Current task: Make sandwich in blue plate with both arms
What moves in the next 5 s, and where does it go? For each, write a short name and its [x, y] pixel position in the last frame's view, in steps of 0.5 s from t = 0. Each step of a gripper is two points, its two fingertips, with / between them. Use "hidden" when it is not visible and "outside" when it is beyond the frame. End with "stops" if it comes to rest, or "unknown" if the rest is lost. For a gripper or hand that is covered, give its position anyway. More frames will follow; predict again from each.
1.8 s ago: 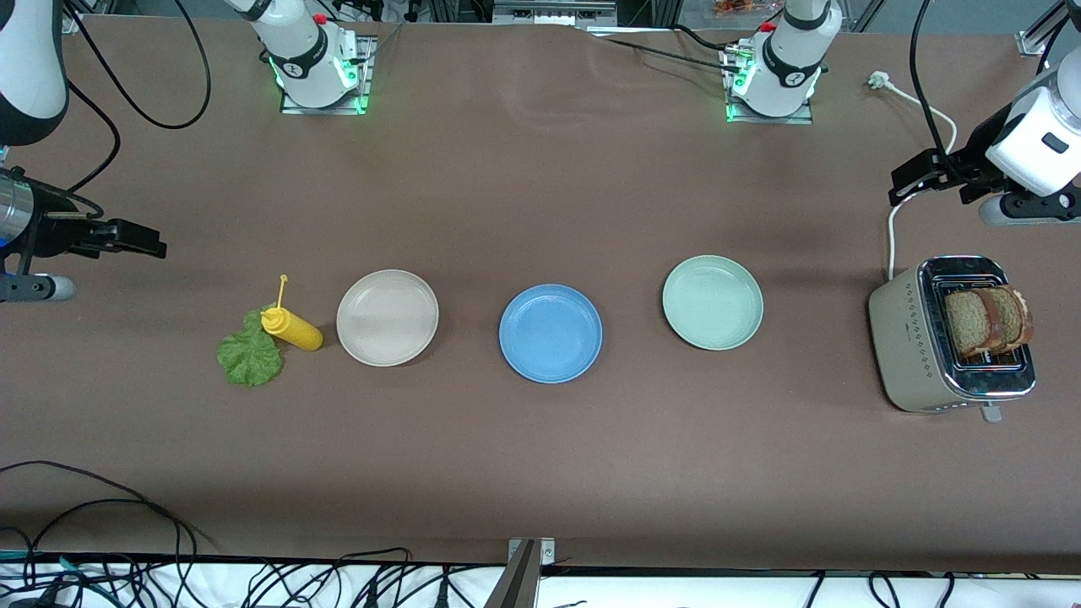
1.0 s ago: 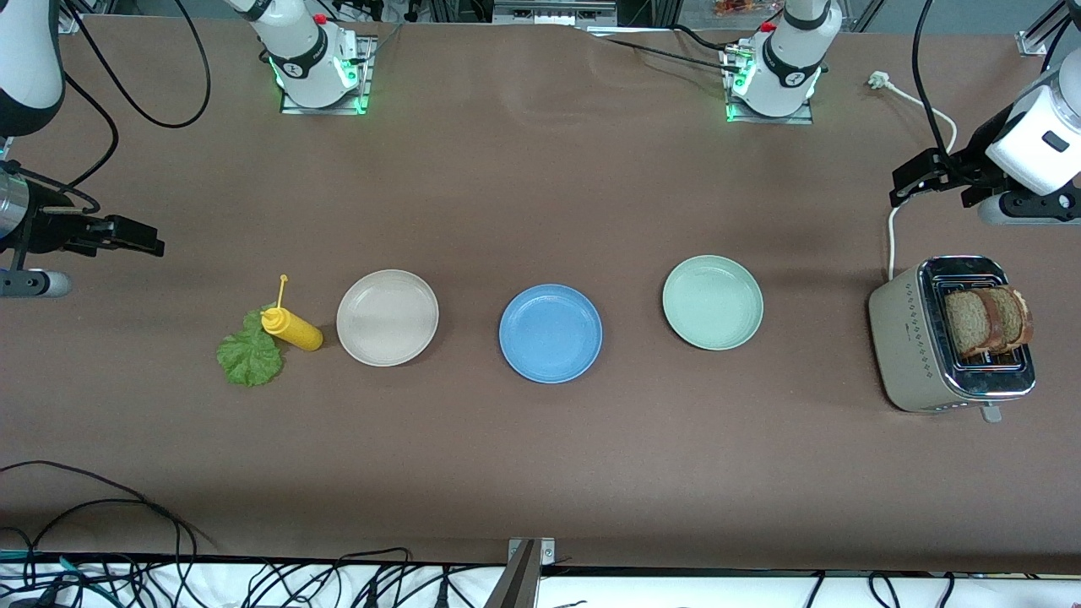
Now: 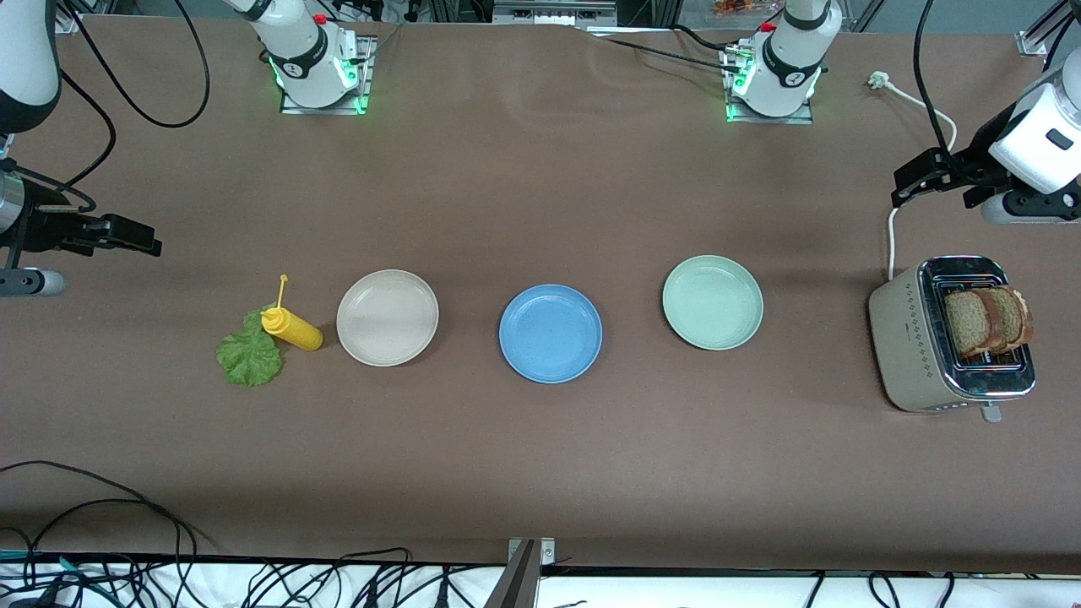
robot's left gripper: [896, 200]/[963, 200] [901, 200]/[968, 200] [911, 203]/[978, 202] [923, 215]/[987, 212] [954, 254]/[1016, 249] [969, 283]/[1029, 276] [976, 305]/[1033, 298] [971, 321]/[1027, 314] [960, 328]/[1012, 322] [963, 328]/[998, 325] [967, 328]/[985, 326]

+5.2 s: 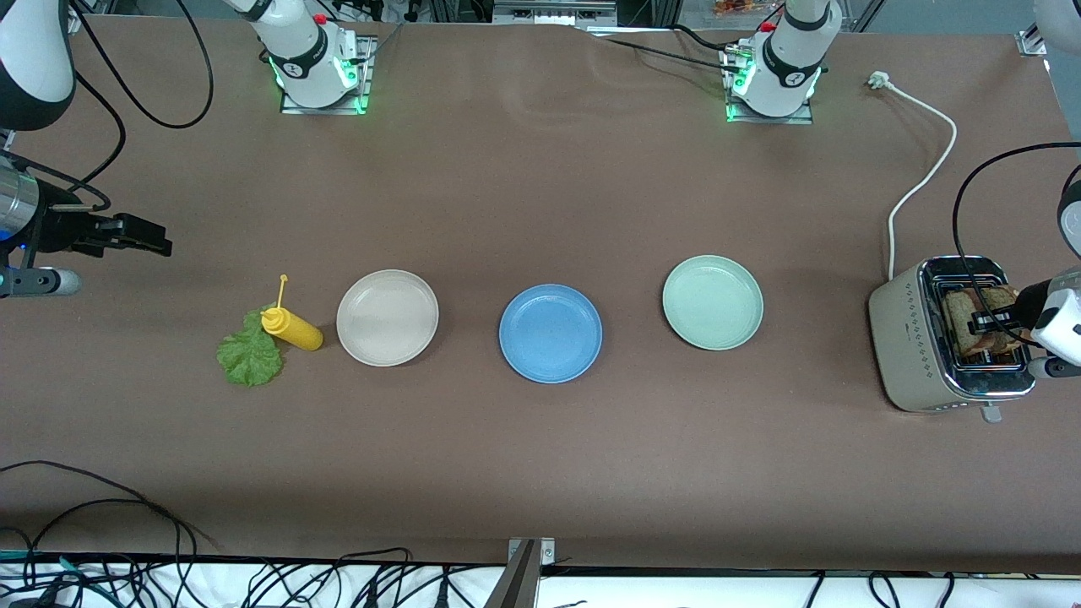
bread slice: [964, 323] [967, 324] [976, 324] [984, 321] [955, 317] [879, 310] [783, 300] [687, 289] [610, 291] [564, 307] [545, 320]
robot's left gripper: [971, 328]/[981, 327] [974, 328]/[980, 328] [994, 332]/[1000, 331] [1021, 320]/[1027, 319] [980, 310]/[986, 310] [903, 309]/[909, 310] [803, 301]/[809, 301] [693, 286]/[698, 286] [620, 285]/[625, 285] [565, 304]/[569, 304] [548, 319]/[552, 319]
robot's right gripper: [104, 251]/[166, 250] [104, 251]/[166, 250] [104, 251]/[166, 250] [104, 251]/[166, 250] [104, 251]/[166, 250] [104, 251]/[166, 250] [103, 251]/[166, 250] [103, 251]/[166, 250] [103, 253]/[165, 252] [99, 264]/[161, 257] [90, 281]/[151, 268]

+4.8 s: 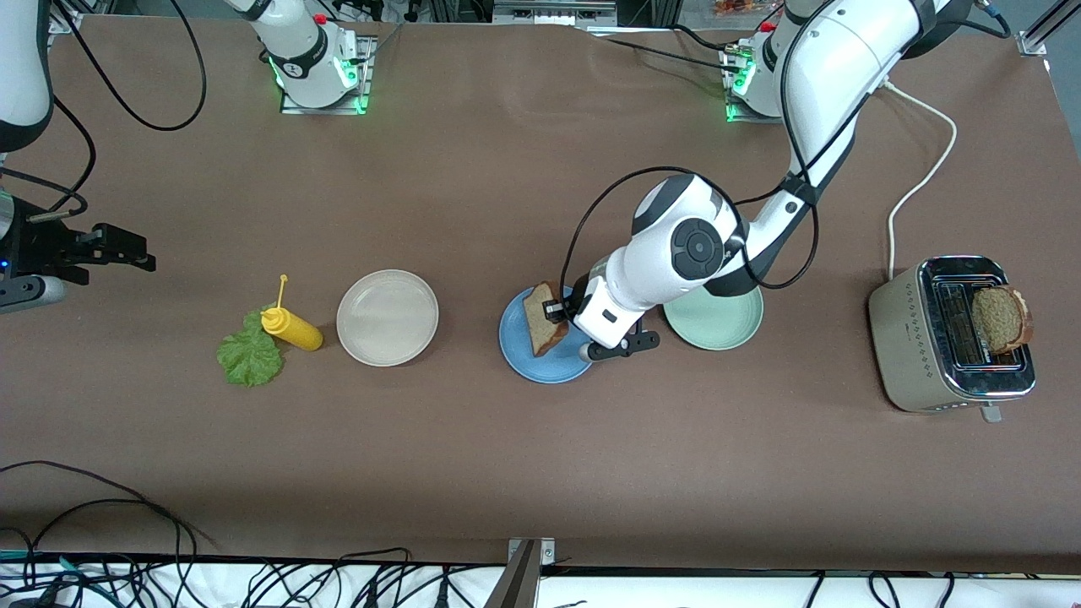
robot's left gripper: [552, 315]/[557, 315] [541, 318]/[545, 318] [541, 321]/[546, 321] [531, 328]/[566, 325] [557, 335]/[603, 331] [622, 314]/[675, 308] [710, 278]/[770, 276] [797, 251]/[863, 248] [862, 247]/[930, 248] [884, 245]/[953, 245] [896, 236]/[964, 234]
robot's right gripper: [89, 278]/[151, 266] [91, 282]/[152, 269] [98, 293]/[158, 281] [102, 307]/[161, 296] [122, 324]/[178, 314] [162, 347]/[212, 339] [173, 363]/[222, 354] [192, 374]/[237, 366] [225, 379]/[265, 368] [230, 378]/[268, 364] [244, 376]/[261, 369]

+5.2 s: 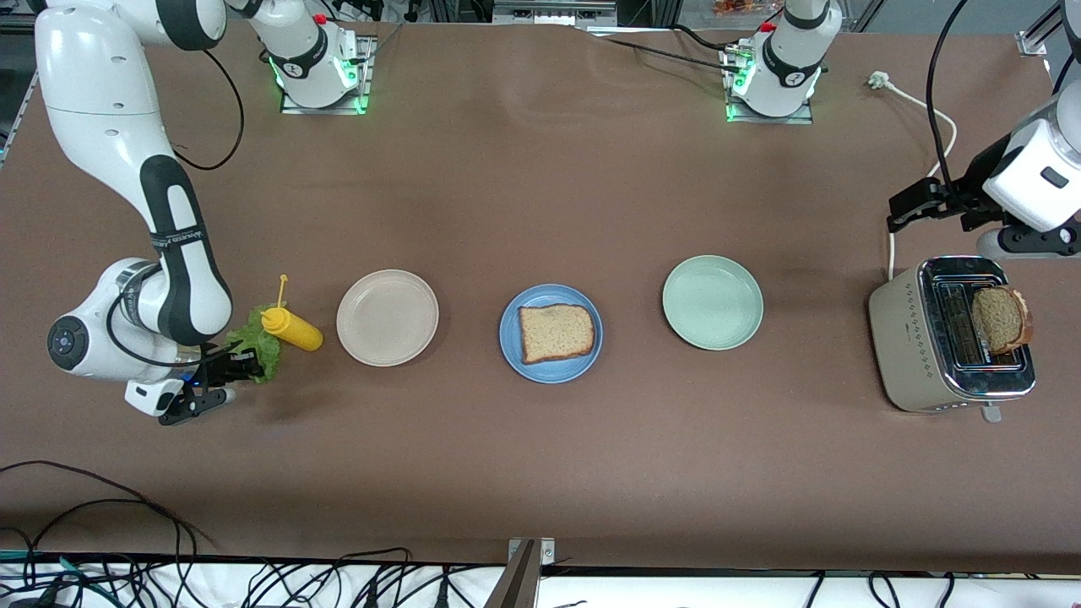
green lettuce leaf: [252, 346] [246, 341] [248, 334] [279, 321] [309, 309] [349, 299] [431, 300] [504, 302] [563, 309] [555, 320] [554, 332]
robot's right gripper: [251, 374]/[259, 371] [251, 370]/[256, 368] [234, 368]/[239, 365] [228, 356]/[233, 353] [251, 346]/[256, 343] [338, 337]/[344, 335] [412, 336]/[419, 336] [477, 333]/[483, 334] [537, 328]/[542, 330] [528, 340]/[533, 342] [531, 352]/[536, 355]

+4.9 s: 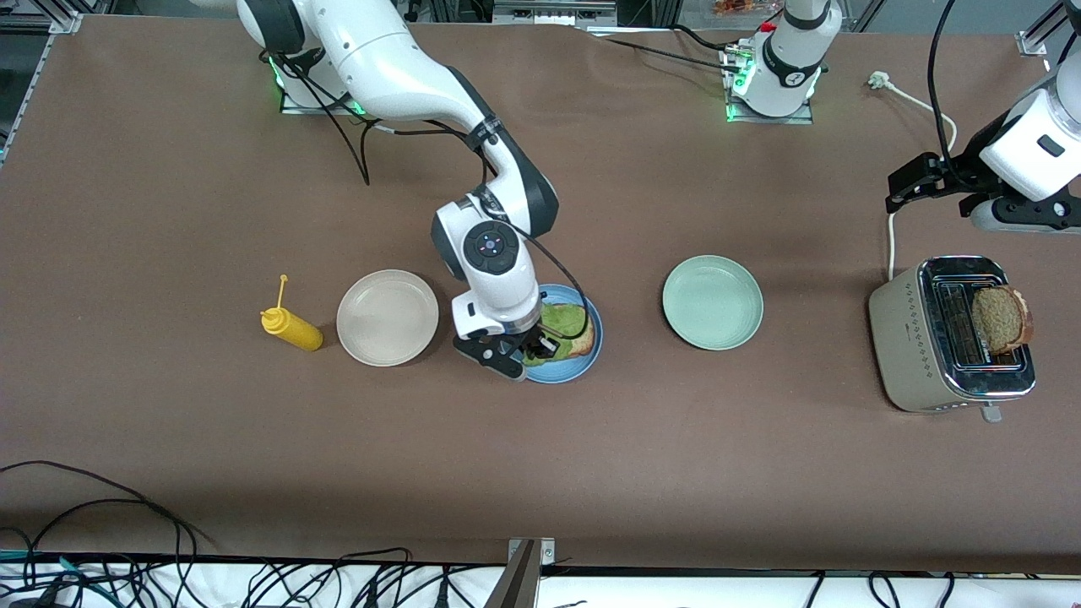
robot's right gripper: [527, 352]/[532, 355] [530, 354]/[541, 359] [492, 354]/[534, 367] [435, 370]/[485, 372] [347, 370]/[400, 359] [253, 349]/[303, 325] [214, 336]/[255, 298] [200, 337]/[224, 287] [195, 332]/[206, 281] [227, 344]/[231, 295] [255, 358]/[259, 311]

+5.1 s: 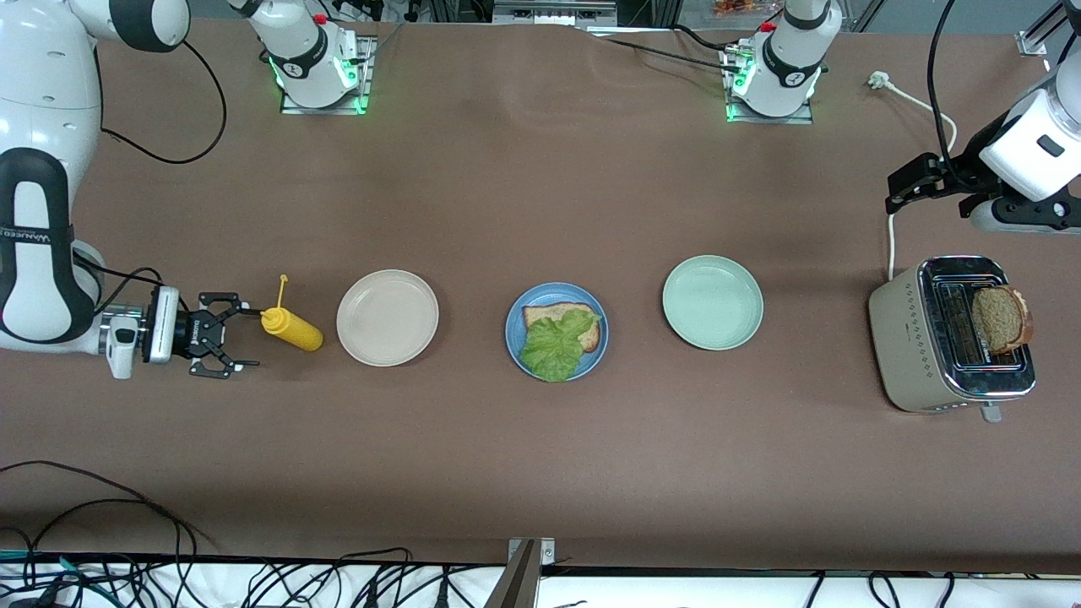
yellow mustard bottle: [292, 328] [292, 328] [292, 328] [294, 332] [297, 338] [299, 353] [316, 365] [356, 371] [399, 352] [442, 332] [486, 313]
robot's right gripper: [259, 362]/[264, 315] [270, 367]/[275, 323] [290, 361]/[293, 320] [307, 360]/[310, 326] [318, 352]/[319, 336] [316, 364]/[317, 350] [324, 370]/[326, 361] [355, 368]/[358, 359] [397, 354]/[402, 346] [433, 334]/[437, 326] [464, 320]/[467, 312]

